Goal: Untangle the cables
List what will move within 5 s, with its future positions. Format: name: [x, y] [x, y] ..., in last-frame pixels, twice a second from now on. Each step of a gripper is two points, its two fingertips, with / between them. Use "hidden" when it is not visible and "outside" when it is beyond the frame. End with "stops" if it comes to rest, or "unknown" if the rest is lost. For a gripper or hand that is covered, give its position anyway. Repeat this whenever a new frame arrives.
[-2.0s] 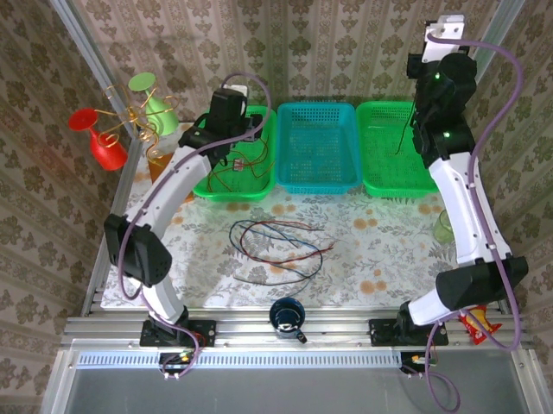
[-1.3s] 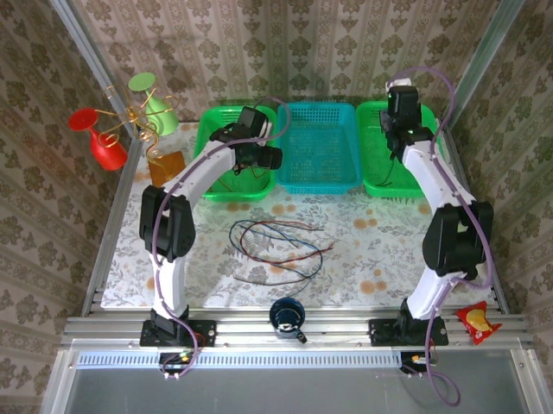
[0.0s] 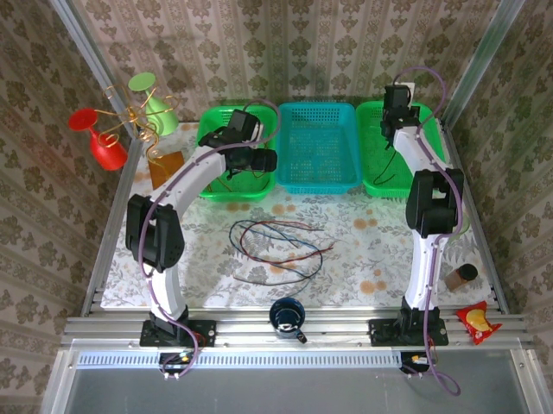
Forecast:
black cable: [390, 159] [394, 163] [399, 167] stops
robot's left gripper: [250, 162]/[271, 163] [250, 163]/[271, 164] [248, 164]/[270, 165] [256, 159]/[275, 159] [258, 163]/[274, 163] [251, 165]/[267, 165] [242, 168]/[263, 166] [238, 158]/[261, 158] [279, 222]/[296, 232] [301, 248]/[313, 259] [307, 253]/[311, 257]
robot's right gripper: [407, 112]/[408, 112] [398, 146]/[398, 146] [382, 144]/[409, 149] [392, 126]/[424, 130] [389, 128]/[420, 133] [387, 128]/[418, 133] [386, 125]/[417, 130] [362, 151]/[395, 153] [352, 202]/[381, 210] [357, 195]/[387, 205] [365, 196]/[395, 206]

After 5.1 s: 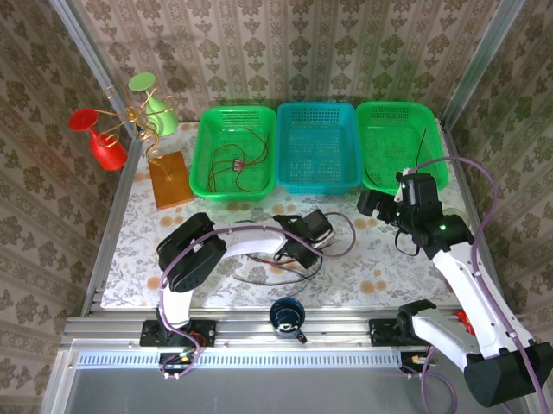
red cable: [279, 241] [278, 238] [274, 229] [280, 218] stops
black cable: [278, 241] [277, 237] [274, 228] [281, 216] stops
robot's left gripper: [309, 254]/[311, 257] [310, 255]/[310, 255] [302, 226]/[302, 226] [303, 202]/[303, 202] [305, 201]/[305, 201] [305, 200]/[305, 200] [305, 200]/[305, 200] [299, 198]/[309, 202] [298, 178]/[305, 178] [303, 173]/[309, 172] [307, 175]/[310, 175]
robot's right gripper: [365, 199]/[395, 208] [368, 198]/[398, 208] [363, 198]/[387, 206] [333, 187]/[341, 192] [324, 178]/[327, 183] [315, 177]/[318, 182] [314, 175]/[316, 178] [314, 177]/[314, 177] [309, 182]/[309, 183] stops

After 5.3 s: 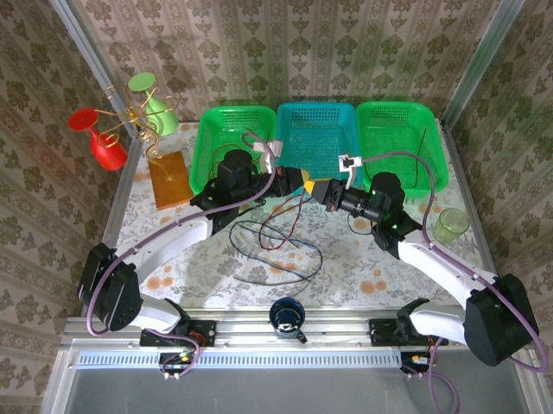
red cable: [283, 219] [283, 221] [282, 202] [281, 180] [276, 163] [256, 174] [236, 185] [224, 197] [224, 211] [226, 220] [229, 234]
black cable: [283, 219] [283, 220] [295, 201] [310, 178] [324, 161] [338, 171] [353, 180] [364, 188] [370, 191] [375, 187] [423, 193]
robot's left gripper: [308, 175]/[308, 175] [304, 178]/[304, 178] [276, 169]/[276, 169] [248, 151]/[248, 151] [215, 143]/[215, 143] [160, 146]/[160, 146] [120, 169]/[120, 169] [105, 189]/[105, 189] [111, 207]/[111, 207] [121, 245]/[121, 245] [131, 258]/[131, 258]
robot's right gripper: [307, 183]/[307, 183] [306, 185]/[306, 185] [328, 176]/[328, 176] [370, 142]/[371, 142] [406, 131]/[407, 131] [456, 134]/[457, 135] [476, 142]/[477, 143] [485, 148]/[486, 149] [496, 156]/[497, 157] [501, 147]/[502, 148] [533, 113]/[535, 114]

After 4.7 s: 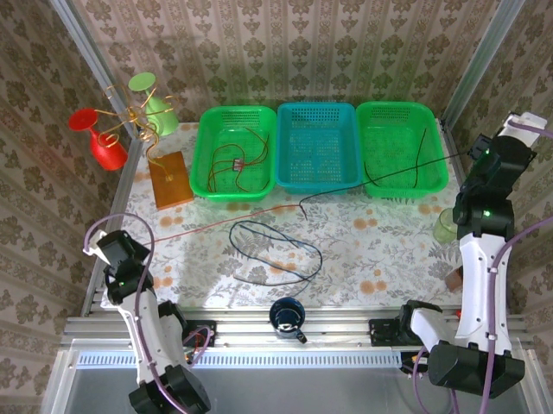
red cable: [229, 222] [230, 242] [228, 215] [232, 182] [230, 139] [232, 115] [228, 105] [231, 129] [241, 157] [242, 165] [240, 164]
black cable: [377, 181] [455, 201] [467, 186] [474, 166] [469, 154] [440, 151] [446, 153] [445, 154] [441, 152] [443, 148] [442, 146]
robot's left gripper: [123, 251]/[123, 251] [131, 253]/[131, 253] [135, 201]/[135, 201] [184, 122]/[184, 122] [203, 37]/[203, 37] outside outside [194, 8]/[194, 8] [237, 142]/[237, 142] [240, 166]/[240, 166] [251, 152]/[253, 152]
robot's right gripper: [513, 131]/[514, 132] [539, 105]/[540, 105] [523, 103]/[524, 103] [513, 95]/[514, 95] [512, 74]/[513, 74] [503, 67]/[504, 68] [508, 65]/[509, 65] [507, 68]/[508, 68] [509, 62]/[510, 63] [505, 59]/[506, 59] [507, 57]/[508, 57]

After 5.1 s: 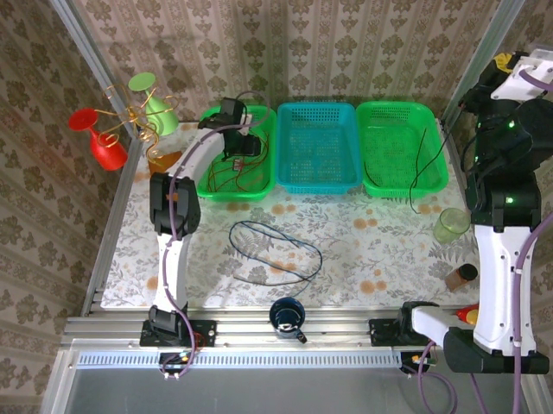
black cable: [442, 146] [441, 126] [427, 89] [397, 157] [393, 166] [391, 162] stops
robot's left gripper: [244, 150]/[256, 151] [236, 141]/[257, 143] [239, 157]/[262, 161] [219, 162]/[244, 162] [224, 164]/[249, 164] [228, 169]/[254, 169] [233, 171]/[259, 173] [232, 190]/[259, 192] [225, 240]/[251, 241] [228, 249]/[253, 247] [227, 250]/[251, 248]
robot's right gripper: [503, 57]/[504, 57] [498, 23]/[499, 23] outside [443, 58]/[444, 58] [436, 120]/[436, 120] [409, 150]/[409, 150] [394, 161]/[413, 164] [401, 134]/[435, 140] [353, 198]/[380, 195] [328, 251]/[346, 248] [318, 261]/[336, 262]

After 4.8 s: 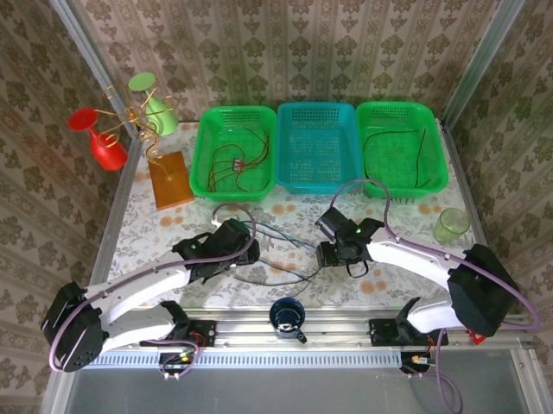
blue and black cable: [289, 259] [289, 259] [289, 259] [289, 259] [298, 257] [320, 240] [340, 216] [347, 201] [349, 197] [331, 216] [309, 212]
robot's left gripper: [228, 250]/[253, 248] [227, 250]/[251, 248] [227, 249]/[251, 247] [229, 249]/[252, 247] [237, 247]/[260, 246] [254, 228]/[278, 231] [284, 223]/[304, 235] [309, 240]/[326, 256] [323, 239]/[323, 239] [291, 212]/[292, 212] [275, 201]/[276, 201]
robot's right gripper: [324, 258]/[339, 256] [322, 267]/[334, 273] [316, 267]/[324, 274] [317, 272]/[321, 275] [320, 268]/[321, 268] [350, 233]/[350, 233] [358, 209]/[358, 210] [362, 194]/[362, 195] [369, 188]/[369, 189] [346, 220]/[353, 230] [339, 207]/[355, 218]

